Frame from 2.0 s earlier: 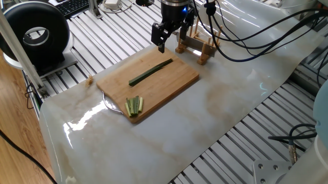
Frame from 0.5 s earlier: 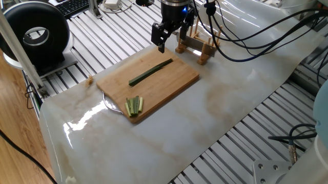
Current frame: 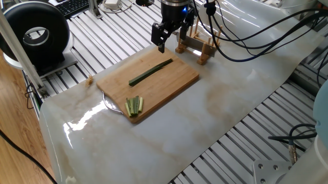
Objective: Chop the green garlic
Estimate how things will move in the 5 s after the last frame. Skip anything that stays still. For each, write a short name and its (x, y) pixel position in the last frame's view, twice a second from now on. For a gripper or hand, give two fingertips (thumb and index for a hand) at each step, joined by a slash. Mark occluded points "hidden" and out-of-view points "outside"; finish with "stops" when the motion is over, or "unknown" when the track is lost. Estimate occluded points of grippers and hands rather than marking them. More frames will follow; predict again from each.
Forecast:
gripper: (162, 52)/(181, 40) (162, 52)/(181, 40) (171, 46)/(171, 46) (170, 38)/(171, 38) (175, 42)/(176, 41) (176, 43)/(176, 43) (177, 42)/(177, 41) (180, 40)/(180, 39) (180, 38)/(180, 38) (178, 39)/(179, 39) (176, 40)/(177, 40)

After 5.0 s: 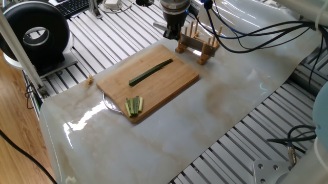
gripper: (176, 40)/(177, 40) (175, 41)/(175, 41) (178, 46)/(178, 46) (177, 45)/(179, 43) (182, 39)/(187, 33) (185, 33)/(190, 26) (188, 34)/(192, 28) (189, 36)/(193, 29) (188, 38)/(193, 31) (189, 41)/(193, 35) (190, 43)/(194, 37)

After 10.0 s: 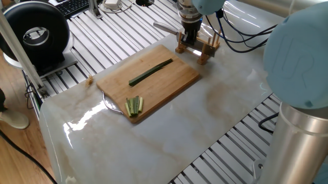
steel cleaver: (188, 40) (188, 40) (188, 40) (188, 40) (188, 40) (188, 40) (188, 40) (188, 40) (188, 38) (189, 32) (189, 27)
clear plastic bag: hidden hidden (36, 97) (101, 129) (128, 141) (123, 147) (126, 153) (135, 162) (134, 164) stops
hand on the left: outside outside (14, 80)/(35, 57) (72, 113)/(96, 94) (106, 119)/(115, 107) (98, 133)/(113, 120) (95, 150)/(122, 130) (104, 167)/(151, 147) (113, 168)/(127, 163) (115, 173)/(138, 155) (116, 157)/(134, 139)
hand on the right: outside outside (22, 106)/(47, 105) (98, 142)/(121, 137) (126, 149)/(145, 144) (126, 154)/(145, 149) (126, 157)/(146, 148) (134, 176)/(154, 174) outside (130, 180)/(144, 178) (130, 180)/(144, 178)
gripper: (191, 45)/(194, 41) (191, 46)/(193, 41) (191, 45)/(193, 41) (191, 46)/(193, 42) (191, 46)/(193, 42) (191, 46)/(193, 43) (191, 45)/(193, 43) (192, 44)/(192, 43) (192, 42)/(193, 42) (193, 37)/(193, 37) (194, 30)/(194, 30)

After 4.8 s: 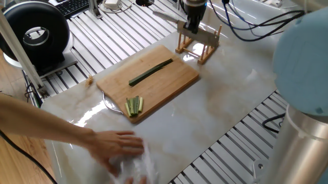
steel cleaver: (190, 30) (186, 26) (174, 33) (163, 41) (156, 46) (153, 48) (151, 47) (150, 46) (147, 49) (140, 54) (138, 56)
hand on the left: (116, 175)/(142, 152) (115, 138)/(126, 127) outside outside outside outside outside outside outside outside outside
gripper: (194, 34)/(194, 34) (192, 28)/(192, 27) (181, 31)/(182, 31) (165, 42)/(166, 42) (159, 49)/(159, 49) (156, 50)/(156, 50) (152, 50)/(153, 50) (153, 48)/(153, 48) (150, 51)/(151, 50) (142, 56)/(142, 56) (139, 58)/(139, 58)

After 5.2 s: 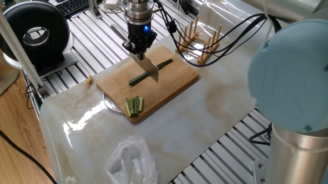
steel cleaver: (138, 57) (139, 60) (140, 64) (140, 64) (139, 64) stops
gripper: (140, 59)/(141, 59) (141, 63)/(142, 63) (142, 65)/(142, 65) (142, 66)/(143, 66) (141, 66)/(142, 66) stops

